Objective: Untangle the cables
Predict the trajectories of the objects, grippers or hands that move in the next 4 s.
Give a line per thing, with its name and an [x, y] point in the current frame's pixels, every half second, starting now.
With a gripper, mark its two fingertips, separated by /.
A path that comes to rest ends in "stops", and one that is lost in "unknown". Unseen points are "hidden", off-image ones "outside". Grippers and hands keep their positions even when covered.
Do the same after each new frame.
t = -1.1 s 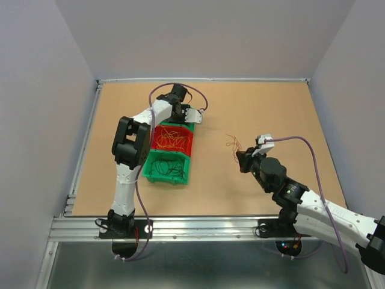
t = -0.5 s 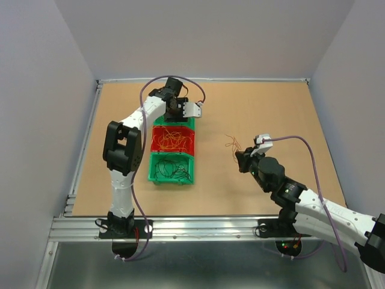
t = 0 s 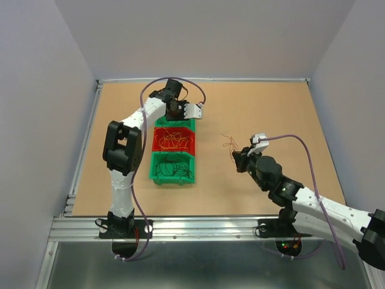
thin orange-brown cable: [230, 147] [203, 137] [182, 120] [178, 119] [196, 134] [195, 128] [194, 136] stops
row of joined green and red bins: [173, 145] [173, 145] [173, 145] [176, 146] [182, 160] stops
robot's left gripper: [176, 114]/[176, 119] [162, 102]/[166, 111] [146, 105]/[156, 110] [145, 103]/[155, 108] [146, 103]/[156, 108] [145, 103]/[155, 108] [143, 103]/[154, 109] [122, 103]/[135, 105] [131, 117]/[144, 122]
robot's right gripper: [233, 152]/[233, 152] [207, 140]/[207, 140] [180, 113]/[180, 113] [181, 124]/[181, 124] [197, 142]/[197, 142] [195, 131]/[199, 127] [200, 134]/[211, 122] [230, 127]/[247, 119] [252, 134]/[271, 130]

